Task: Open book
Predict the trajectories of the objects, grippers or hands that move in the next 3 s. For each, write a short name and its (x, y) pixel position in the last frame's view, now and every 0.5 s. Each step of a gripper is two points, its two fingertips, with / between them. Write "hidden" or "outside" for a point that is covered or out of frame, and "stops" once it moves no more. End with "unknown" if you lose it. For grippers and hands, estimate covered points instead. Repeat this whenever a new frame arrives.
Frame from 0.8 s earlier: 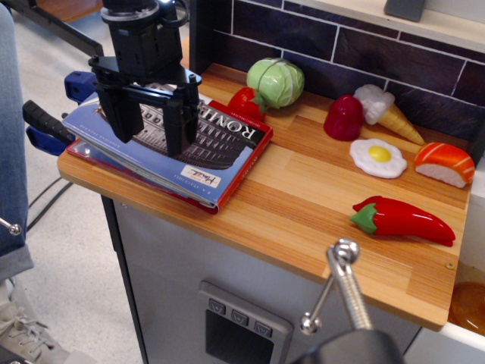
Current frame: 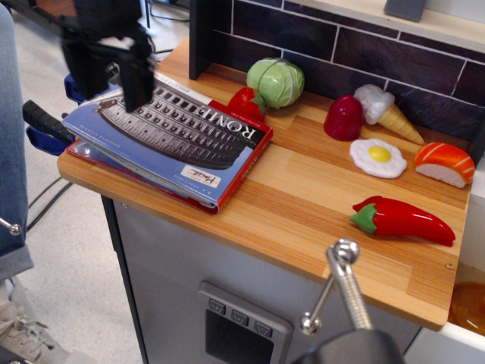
black gripper: (91, 97)/(138, 108) (50, 78)/(87, 90) (55, 92)/(89, 105) (72, 102)/(106, 115) (80, 113)/(116, 126) (80, 106)/(118, 116) (82, 96)/(121, 102)

